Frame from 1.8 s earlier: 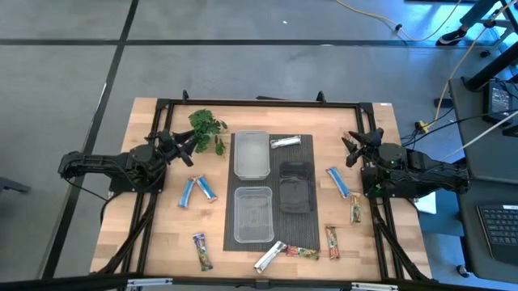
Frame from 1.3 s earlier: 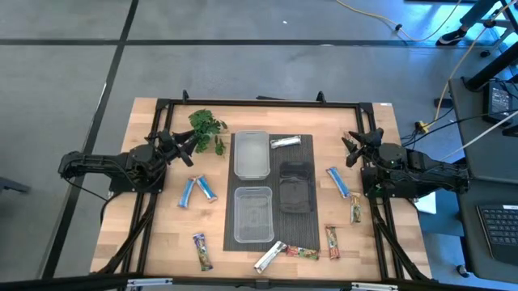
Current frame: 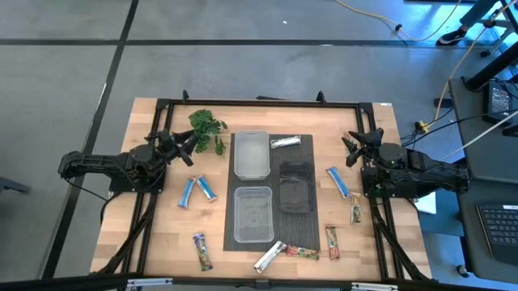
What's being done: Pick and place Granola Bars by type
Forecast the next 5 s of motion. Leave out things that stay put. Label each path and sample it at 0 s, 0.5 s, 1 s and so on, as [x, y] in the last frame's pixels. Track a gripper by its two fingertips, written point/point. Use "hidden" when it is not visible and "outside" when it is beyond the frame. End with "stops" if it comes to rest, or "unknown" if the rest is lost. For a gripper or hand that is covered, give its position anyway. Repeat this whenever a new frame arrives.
robot's right gripper: [342, 138]/[349, 132] [341, 139]/[348, 133] [341, 139]/[348, 133] [341, 135]/[346, 132] [343, 133]/[349, 129] [338, 139]/[344, 133] [338, 137]/[346, 128] [335, 128]/[345, 119] [335, 130]/[349, 127] [341, 135]/[354, 134] [345, 143]/[358, 142]

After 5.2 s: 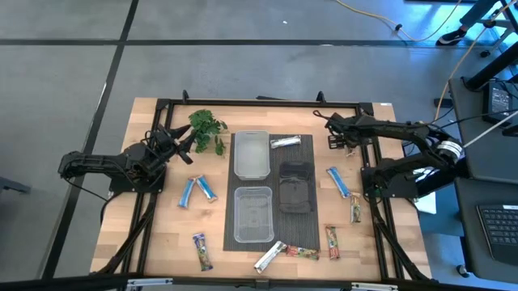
red granola bar: [349, 144] [348, 144] [348, 144] [347, 144] [345, 143] [335, 138] [323, 136] [313, 152] [304, 179] hidden hidden
robot's right gripper: [343, 144]/[356, 143] [342, 146]/[354, 145] [343, 146]/[350, 145] [344, 146]/[349, 144] [342, 145]/[347, 143] [333, 138]/[338, 136] [316, 136]/[320, 133] [306, 154]/[310, 150] [298, 185]/[302, 181] [297, 192]/[300, 188] [298, 197]/[300, 192]

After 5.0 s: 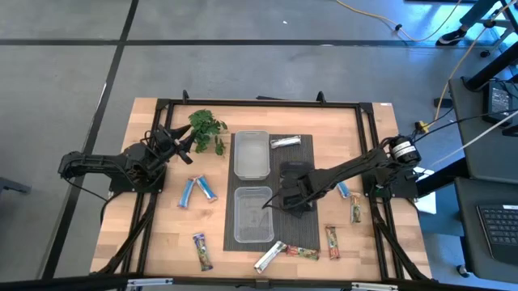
robot's left gripper: [192, 126]/[197, 132] [192, 126]/[197, 132] [192, 126]/[197, 132] [192, 126]/[197, 132] [192, 126]/[197, 132] [192, 126]/[197, 132] [193, 127]/[197, 132] [201, 137]/[203, 145] [219, 141]/[222, 148] [220, 170]/[225, 172] [219, 180]/[225, 182]
robot's right gripper: [298, 197]/[300, 192] [298, 196]/[303, 188] [313, 170]/[317, 160] [322, 168]/[328, 160] [316, 173]/[319, 163] [315, 174]/[317, 163] [314, 174]/[317, 163] [314, 171]/[317, 161] [314, 164]/[318, 155] [315, 164]/[319, 155] [314, 171]/[317, 162]

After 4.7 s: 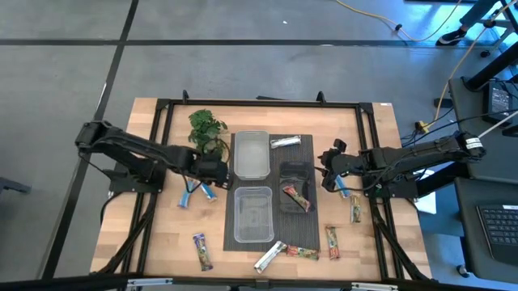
robot's left gripper: [219, 179]/[225, 181] [219, 179]/[225, 182] [217, 178]/[228, 183] [212, 179]/[224, 180] [202, 192]/[214, 191] [200, 193]/[212, 193] [203, 187]/[215, 187] [203, 187]/[214, 188] [205, 187]/[211, 187] [206, 186]/[211, 187] [212, 183]/[216, 185]

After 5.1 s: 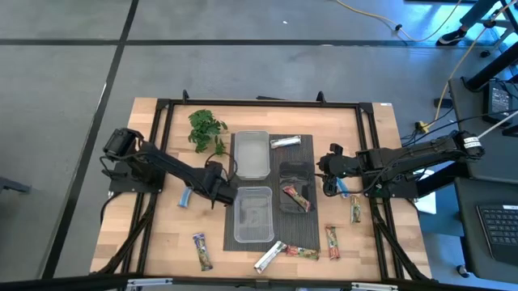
blue granola bar: hidden hidden [260, 142] hidden hidden hidden hidden [257, 161] stops
robot's left gripper: [215, 181]/[219, 182] [236, 150]/[240, 151] [252, 144]/[256, 146] [255, 155]/[258, 157] [256, 155]/[261, 159] [256, 143]/[262, 148] [250, 163]/[255, 170] [250, 163]/[255, 176] [248, 170]/[256, 181] [229, 207]/[241, 212] [202, 243]/[216, 243]

